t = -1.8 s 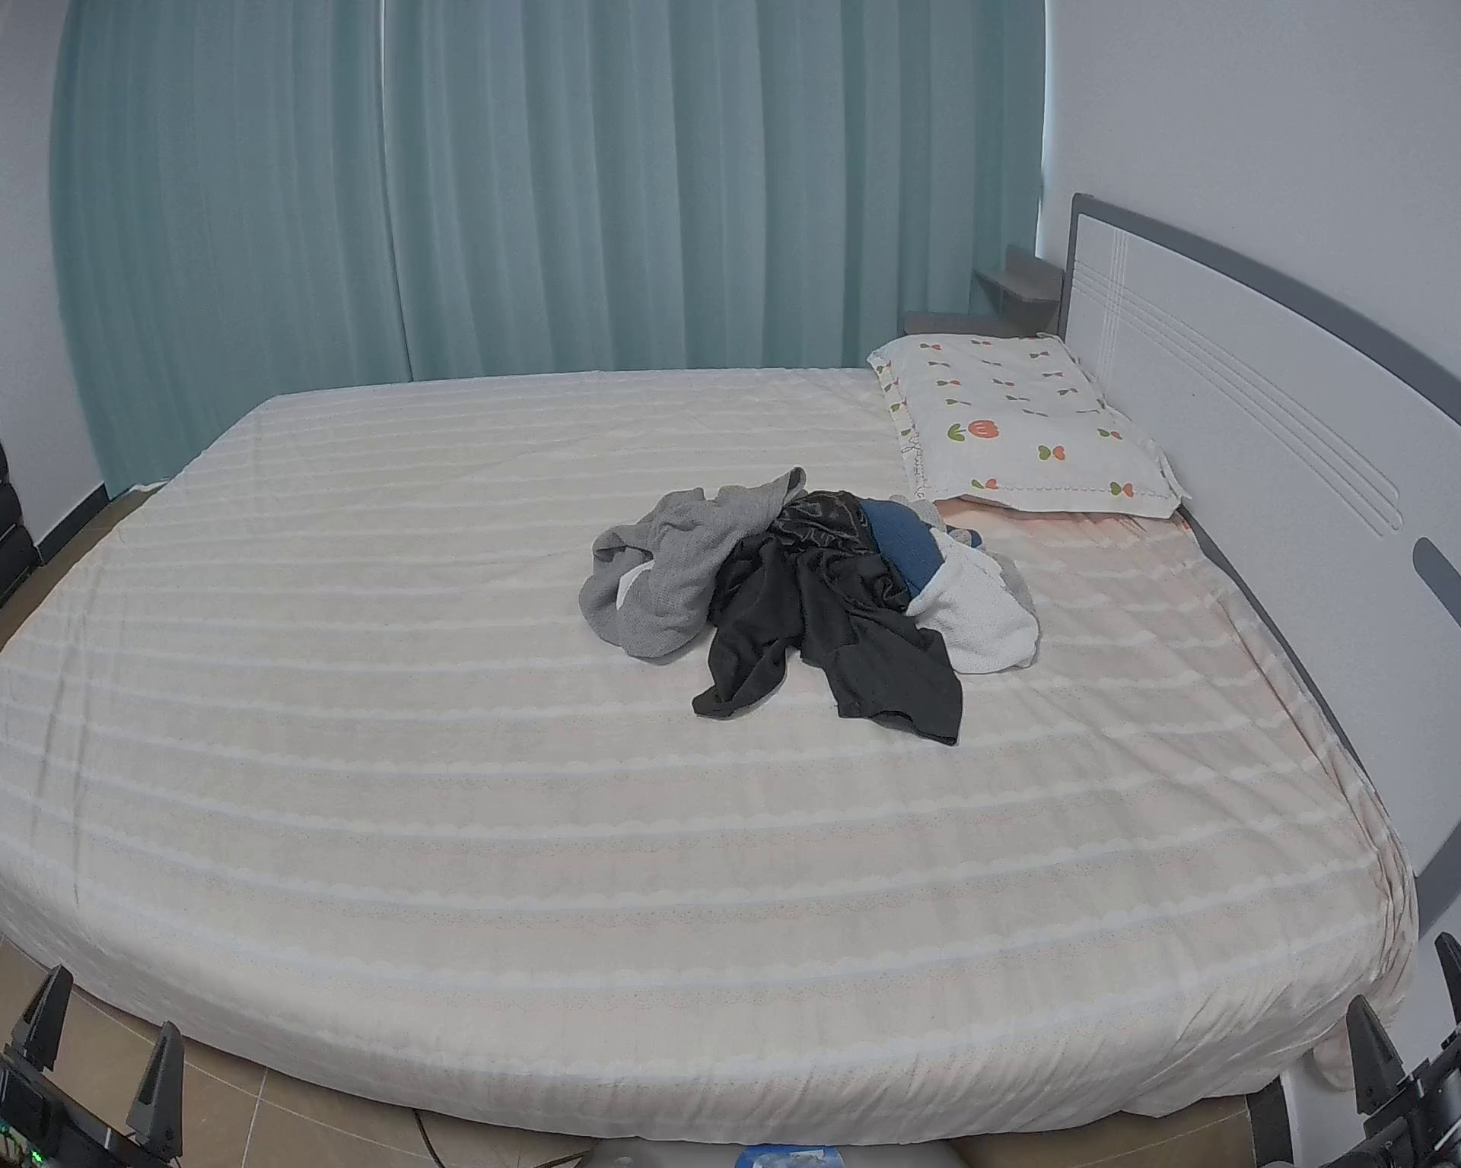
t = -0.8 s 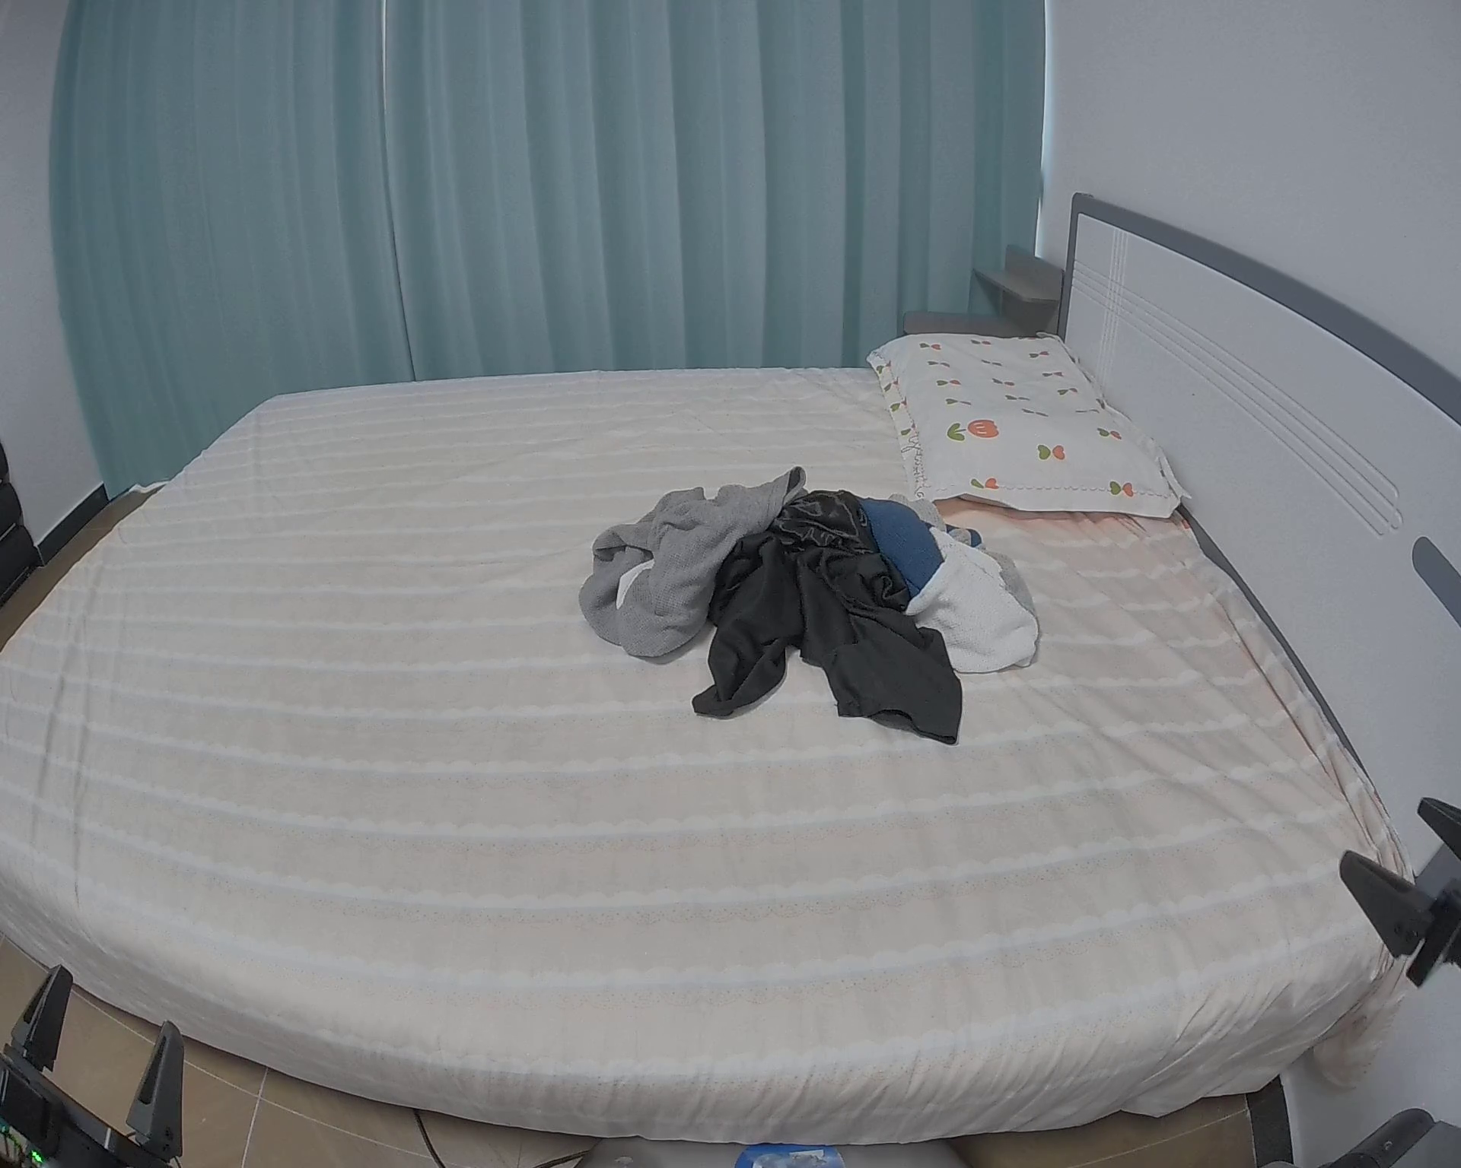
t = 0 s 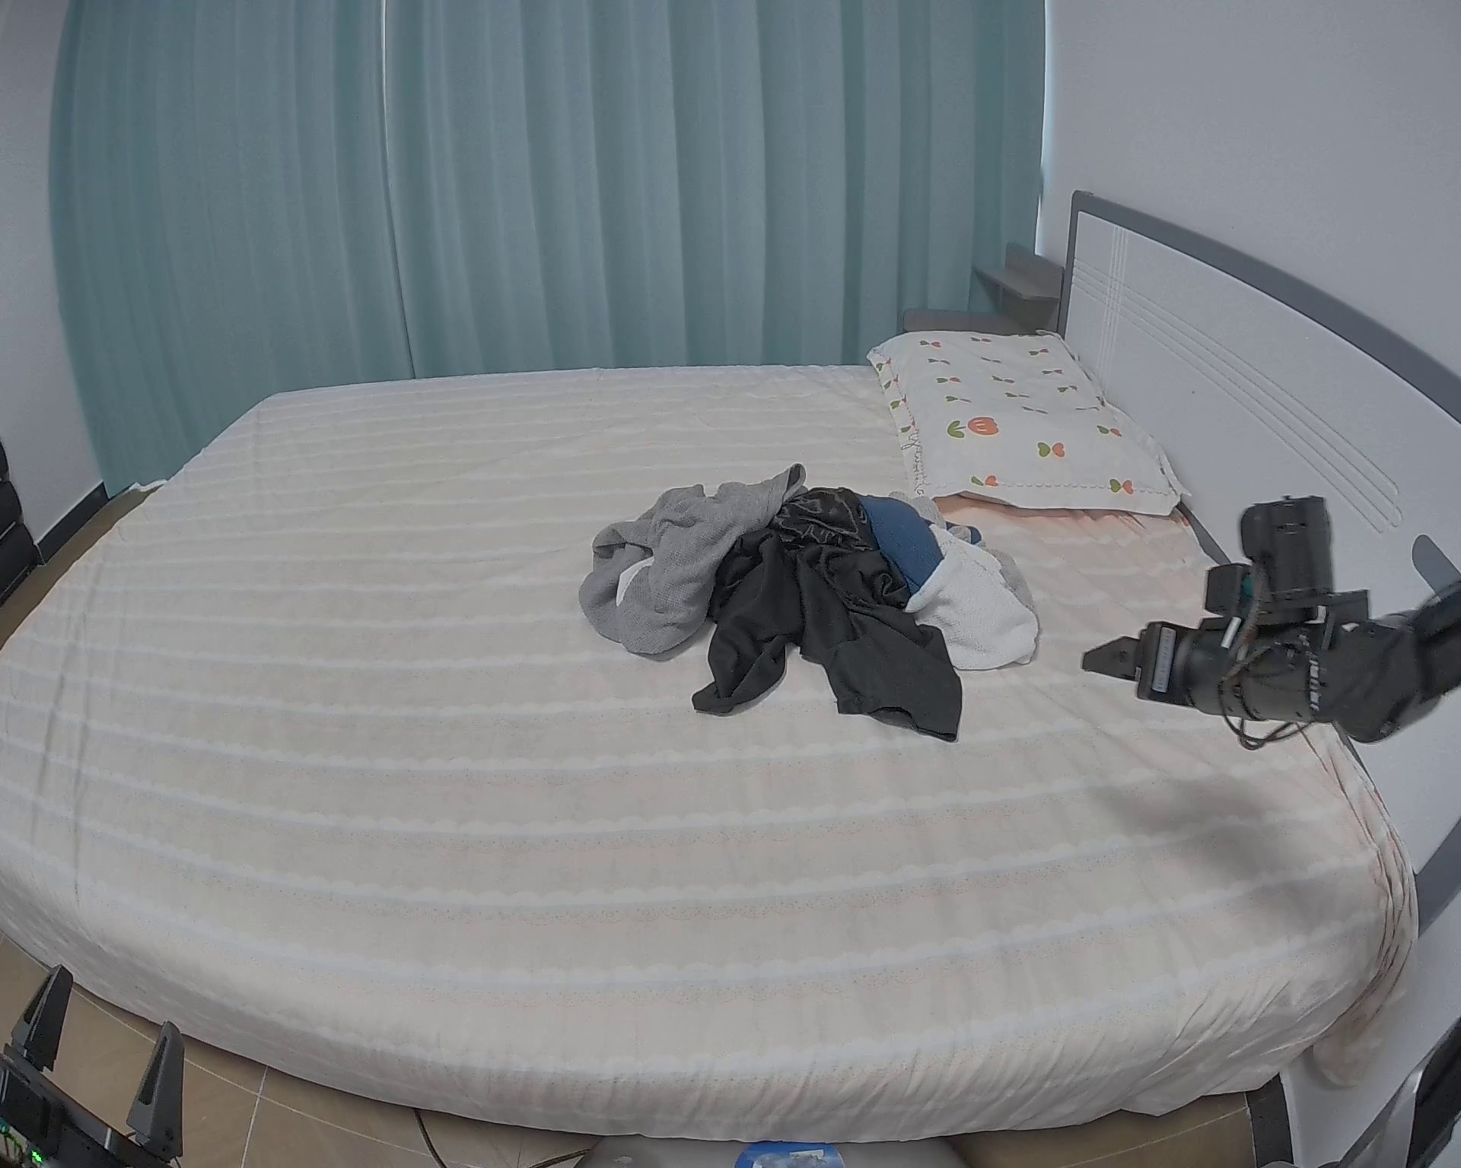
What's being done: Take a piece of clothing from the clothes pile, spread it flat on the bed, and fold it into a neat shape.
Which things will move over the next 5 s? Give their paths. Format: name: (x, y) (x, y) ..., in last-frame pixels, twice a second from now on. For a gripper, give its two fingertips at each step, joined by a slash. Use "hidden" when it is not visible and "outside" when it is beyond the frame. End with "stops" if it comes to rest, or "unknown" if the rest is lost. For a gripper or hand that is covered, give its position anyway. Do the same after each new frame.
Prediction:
black T-shirt: (826, 636) (826, 636) (826, 636) (826, 636) (825, 635) (823, 637) (842, 646) (877, 659) (906, 662) stops
robot's left gripper: (70, 972)/(173, 1028) (70, 972)/(173, 1028) (70, 972)/(173, 1028) (70, 972)/(173, 1028) (70, 972)/(173, 1028) (70, 972)/(173, 1028) (70, 972)/(173, 1028) (71, 971)/(175, 1030) (23, 839)/(103, 897) (197, 817)/(296, 865) (372, 797)/(481, 829)
robot's right gripper: (1074, 646)/(1163, 668) (959, 637)/(1039, 673) (908, 687)/(981, 730) (869, 672)/(941, 714) (895, 692)/(907, 699) (899, 701)/(903, 705) (930, 731)/(934, 735) (1008, 575)/(1012, 580) (1040, 490)/(1043, 495) (1022, 483)/(1025, 488) (1017, 480)/(1021, 485)

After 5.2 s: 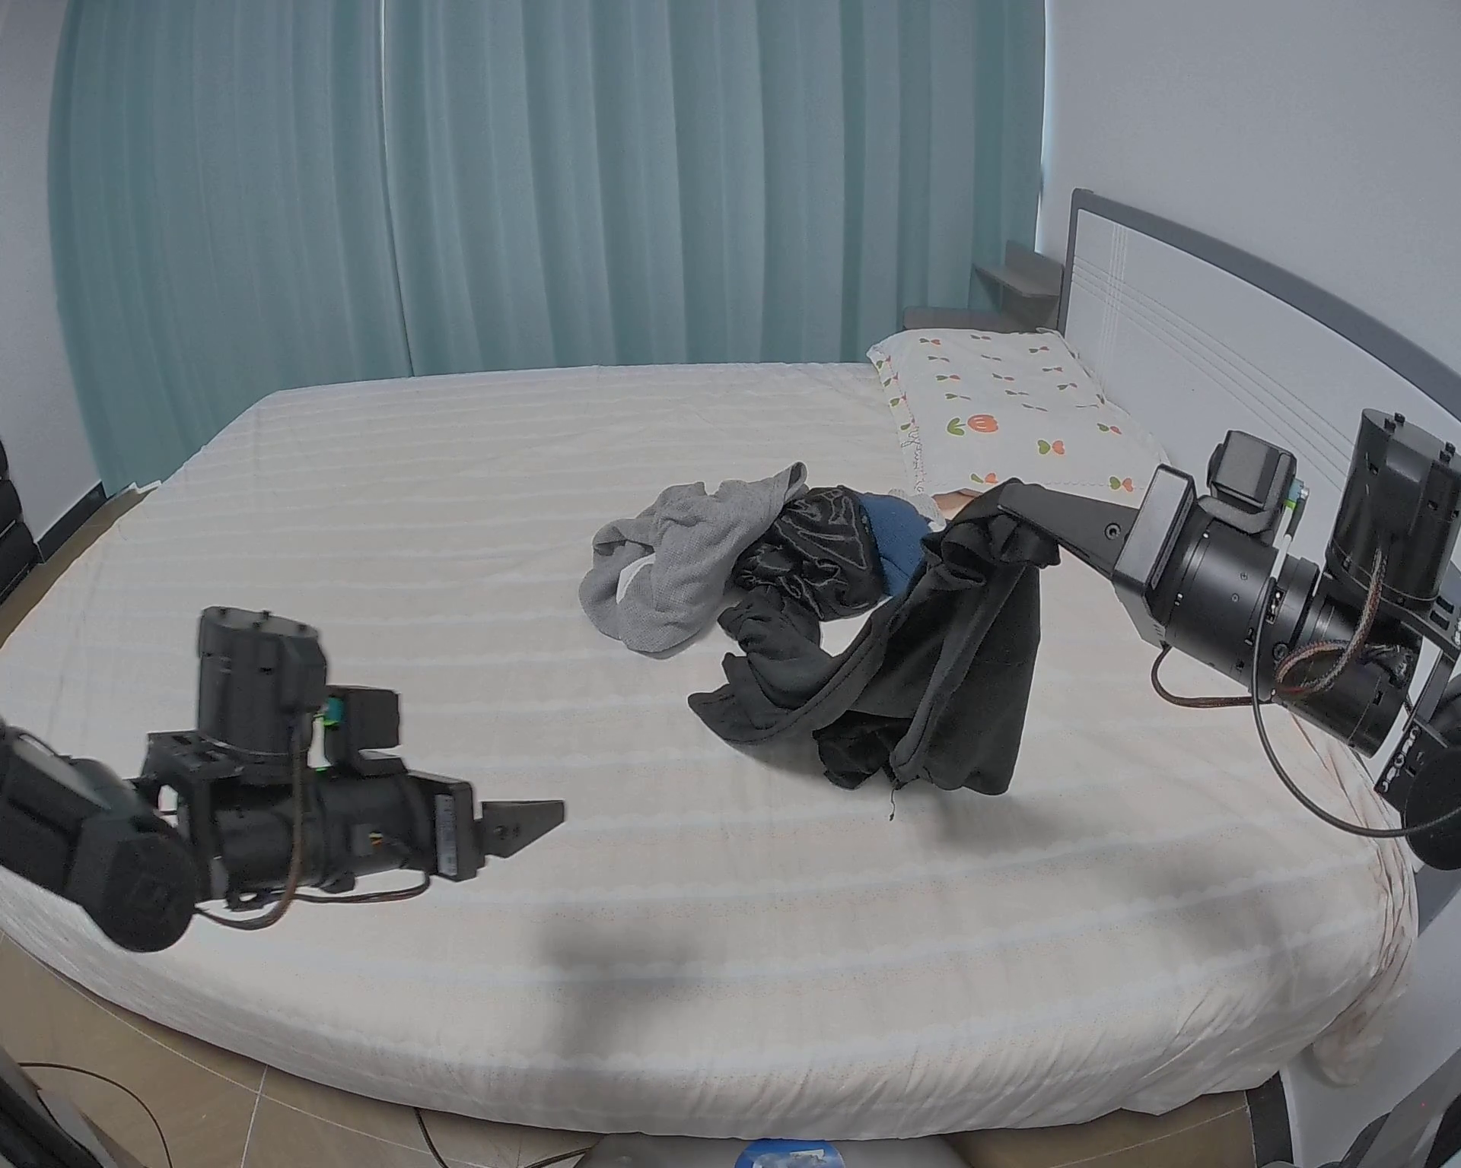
black T-shirt: (902, 657) (909, 643) (918, 636) (930, 632) (935, 636) (930, 649) (888, 634) (822, 719) (815, 801) (801, 789) (804, 782)
robot's left gripper: (468, 786)/(583, 809) (629, 748)/(739, 764) (682, 713)/(782, 724) (702, 722)/(795, 731) (754, 738)/(759, 738) (701, 711)/(707, 709) (574, 539)/(580, 535) (570, 633)/(576, 629) (630, 759)/(636, 756) (627, 780)/(633, 777) (632, 776)/(638, 772)
robot's right gripper: (1019, 478)/(1022, 483) (1031, 453)/(1034, 458) (1053, 433)/(1056, 438) (1074, 421)/(1077, 427) (1083, 425)/(1086, 431) (1074, 460)/(1077, 465) (1081, 312)/(1084, 318) (1000, 562)/(1003, 566) (920, 679)/(924, 683) (930, 688)/(934, 692) (930, 693)/(934, 696)

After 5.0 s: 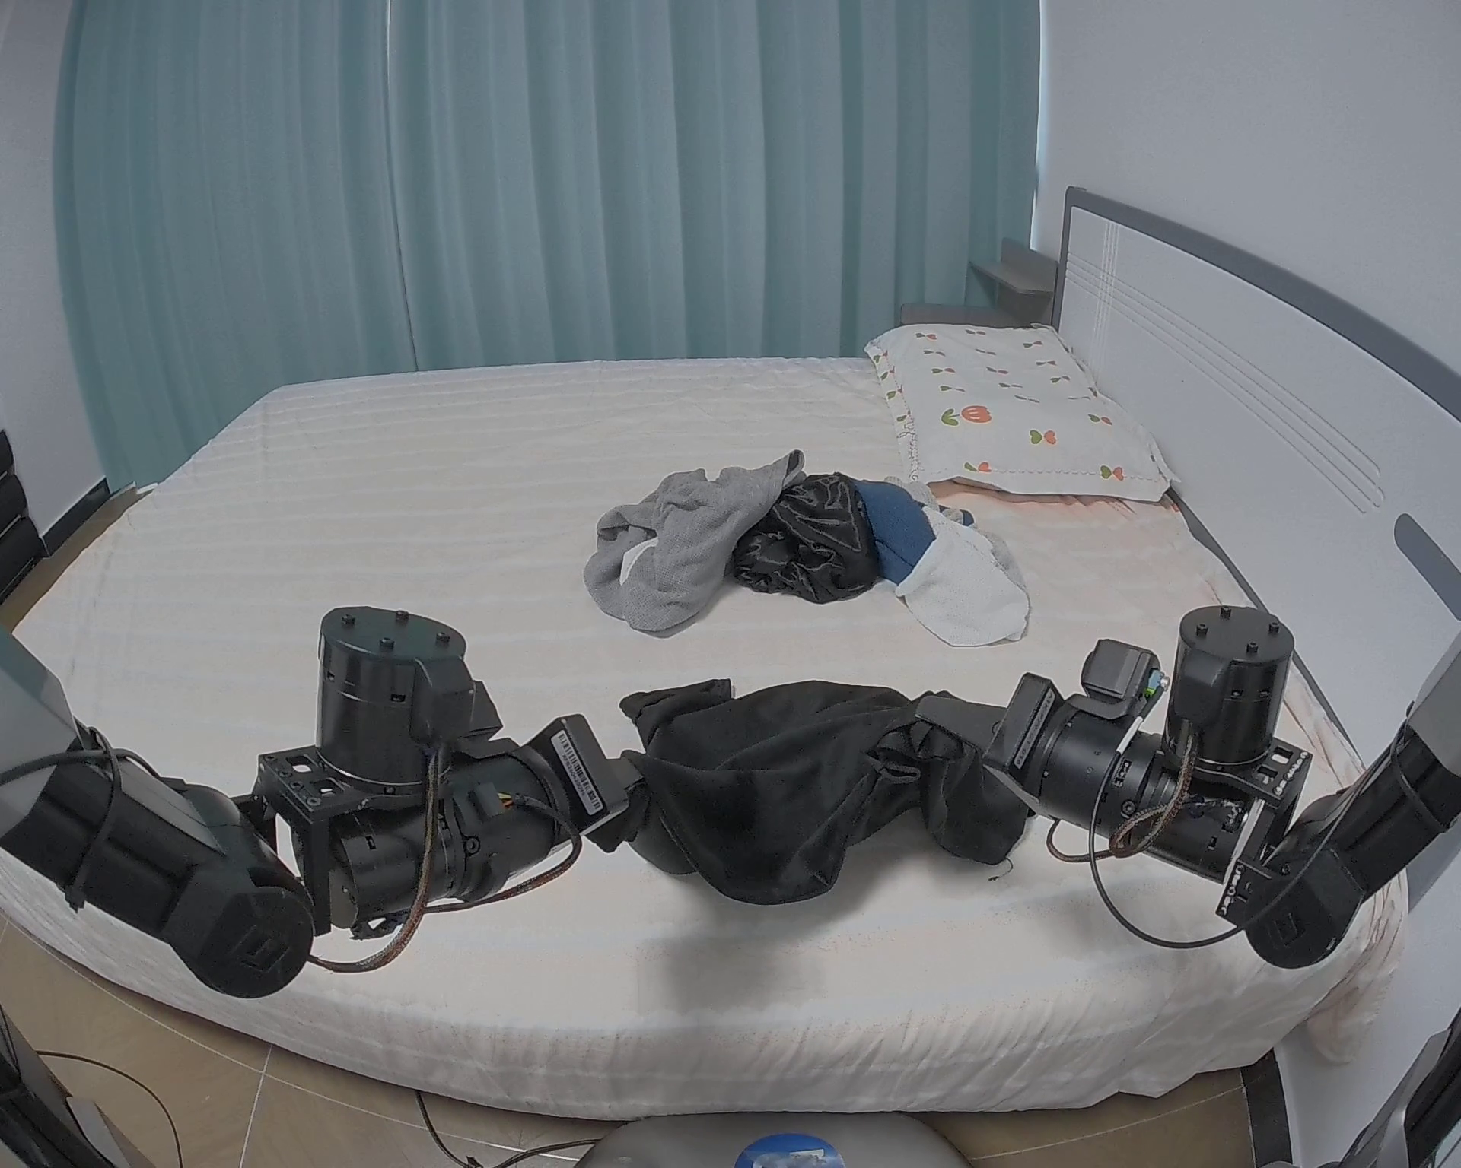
black T-shirt: (804, 782) (813, 776) (823, 770) (833, 764) (842, 771) (856, 769) (868, 771) (879, 778) (882, 787) (870, 809) (846, 772)
robot's left gripper: (632, 776)/(638, 772) (630, 760)/(635, 756) (622, 749)/(627, 745) (613, 742)/(618, 738) (603, 730)/(609, 725) (602, 728)/(607, 724) (600, 727)/(606, 723) (575, 722)/(580, 718) (549, 723)/(554, 718) (516, 745)/(521, 741) (448, 727)/(453, 722)
robot's right gripper: (930, 693)/(934, 696) (931, 692)/(935, 696) (934, 688)/(937, 692) (942, 665)/(945, 669) (946, 646)/(949, 650) (949, 641)/(952, 645) (947, 641)/(951, 645) (948, 635)/(952, 639) (970, 631)/(974, 635) (1026, 669)/(1029, 673) (1122, 623)/(1124, 627)

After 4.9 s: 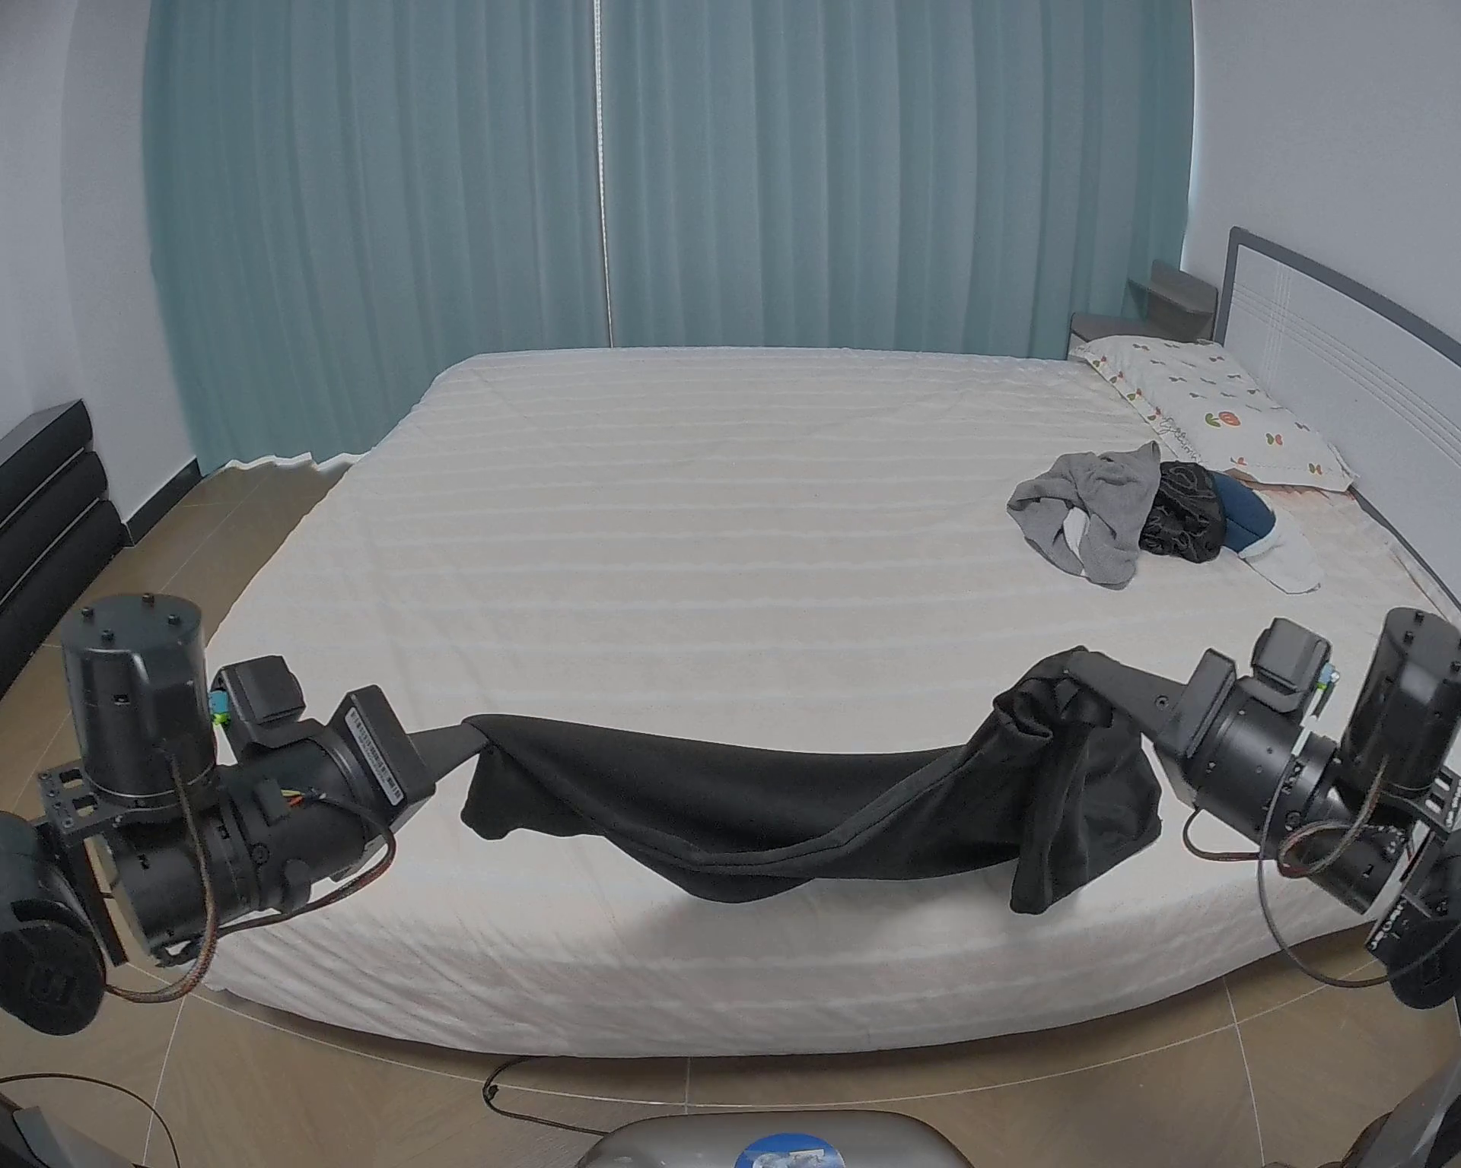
black T-shirt: (854, 798) (814, 667) (786, 598) (770, 664) (774, 760) (773, 824) (768, 861) (765, 883) stops
robot's left gripper: (467, 738)/(472, 733) (343, 570)/(348, 564) (331, 367)/(336, 359) (423, 430)/(428, 424) (469, 527)/(474, 522) (508, 587)/(512, 583) (500, 683)/(561, 617) (464, 737)/(523, 665) (451, 802)/(506, 722) (446, 813)/(499, 729) (445, 816)/(498, 732)
robot's right gripper: (1095, 641)/(1097, 646) (1296, 339)/(1295, 348) (1209, 152)/(1211, 160) (1076, 241)/(1080, 247) (1003, 358)/(1007, 362) (967, 459)/(971, 462) (902, 545)/(971, 591) (921, 628)/(994, 666) (903, 694)/(985, 712) (932, 741)/(945, 742) (979, 700)/(983, 701)

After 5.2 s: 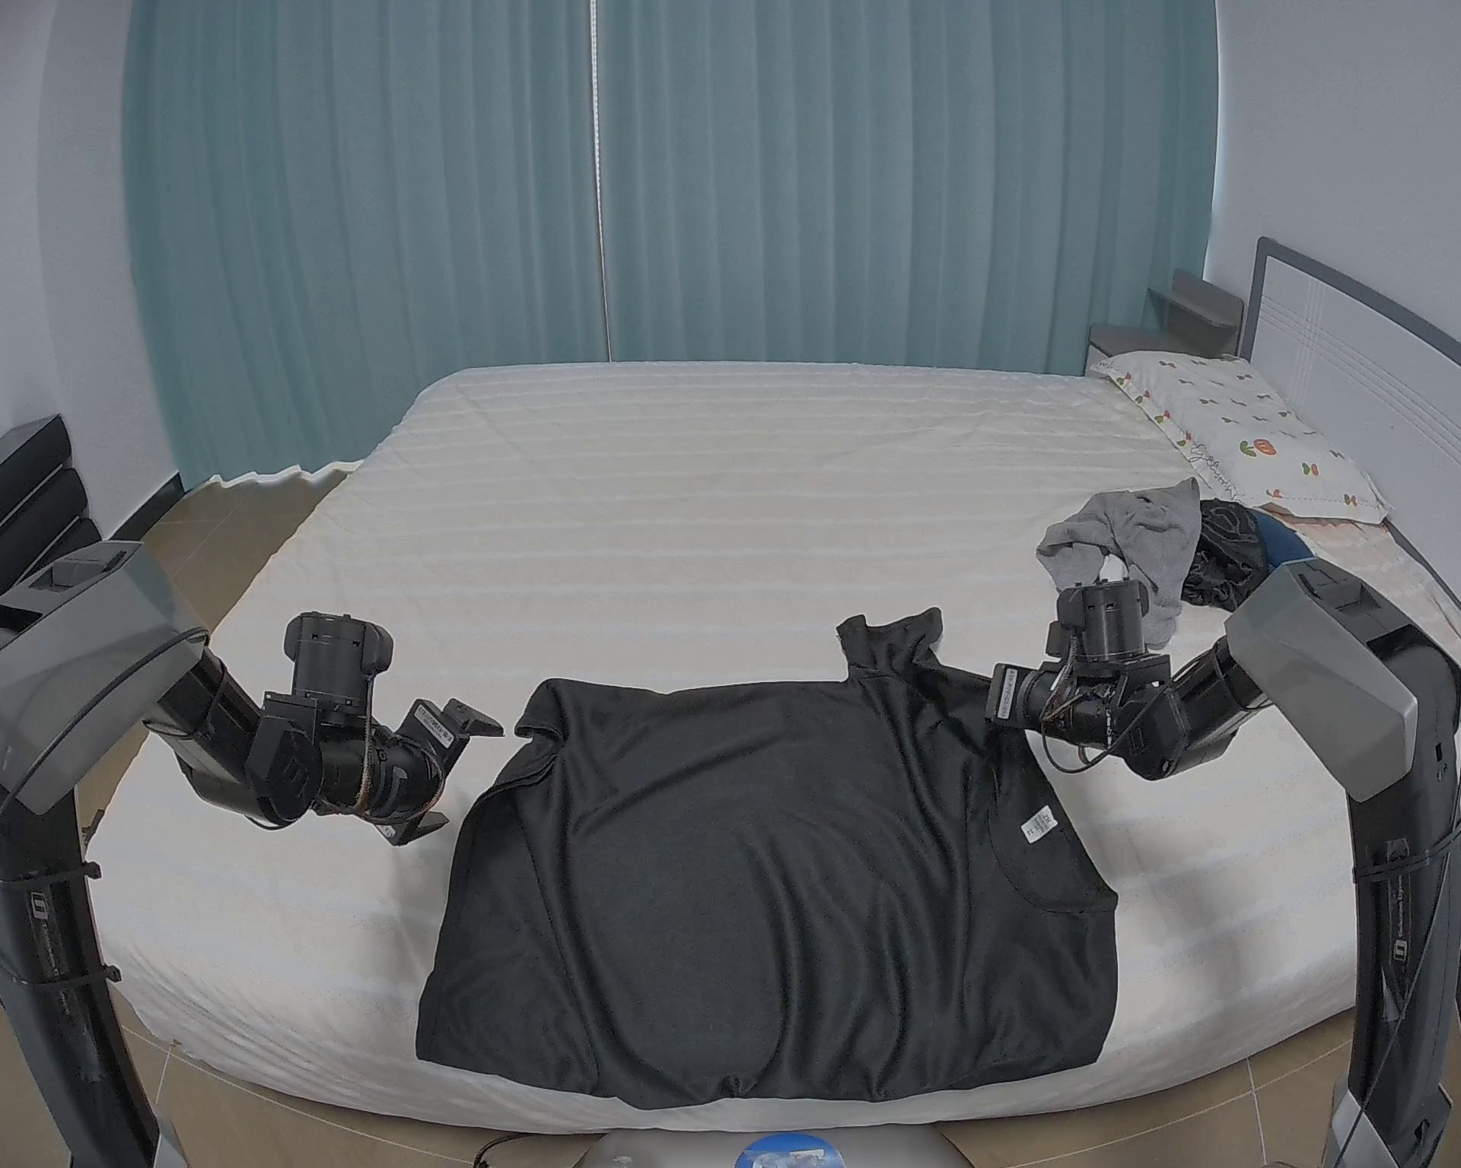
black T-shirt: (774, 876) (776, 874) (778, 871) (781, 869) (781, 869) (781, 869) (774, 865) (772, 862) (769, 860) (767, 858) (760, 812)
robot's left gripper: (445, 817)/(497, 734) (444, 824)/(497, 740) (443, 824)/(496, 741) (457, 756)/(508, 673) (497, 739)/(553, 668) (523, 732)/(564, 687) (491, 658)/(493, 653) (458, 609)/(460, 605) (458, 619)/(460, 615) (459, 631)/(461, 627) (452, 607)/(455, 603)
robot's right gripper: (1010, 676)/(1014, 677) (1042, 642)/(1081, 658) (1026, 679)/(1094, 711) (1044, 679)/(1099, 738) (1058, 684)/(1096, 759) (1046, 693)/(1085, 767) (1033, 683)/(1080, 749) (1021, 647)/(1078, 700) (993, 655)/(1054, 691) (1011, 674)/(1015, 676) (1044, 561)/(1047, 564)

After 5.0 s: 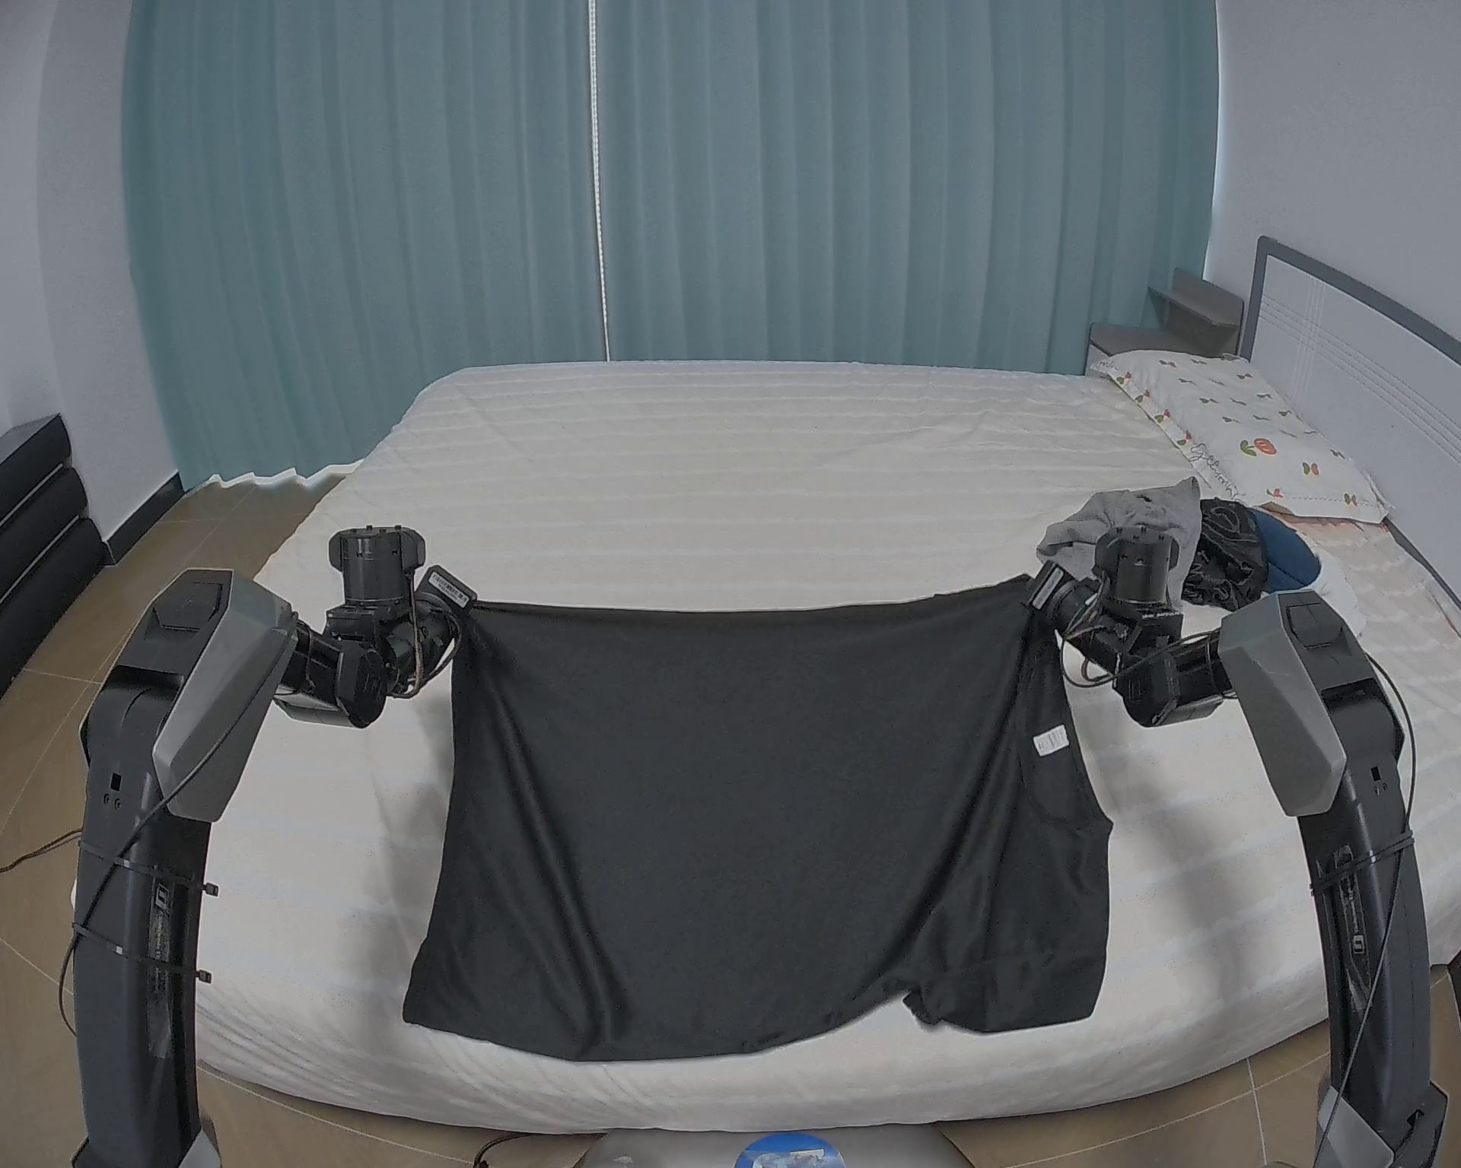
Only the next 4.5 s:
black T-shirt: (760, 812) (760, 787) (765, 817) (765, 817) (764, 805) (762, 779) (761, 771) (755, 773) (746, 777) (737, 780)
robot's left gripper: (452, 607)/(455, 603) (457, 594)/(460, 590) (444, 666)/(488, 598) (423, 707)/(470, 634) (401, 805)/(453, 726) (418, 878)/(472, 798) (432, 901)/(485, 820) (433, 901)/(487, 821) (401, 940)/(470, 877) (403, 951)/(473, 892)
robot's right gripper: (1044, 561)/(1047, 564) (1035, 569)/(1038, 572) (1010, 600)/(1066, 643) (1042, 663)/(1099, 712) (1066, 762)/(1119, 814) (1075, 806)/(1124, 863) (1067, 815)/(1117, 870) (1062, 818)/(1113, 873) (1049, 831)/(1101, 883) (1042, 838)/(1096, 890)

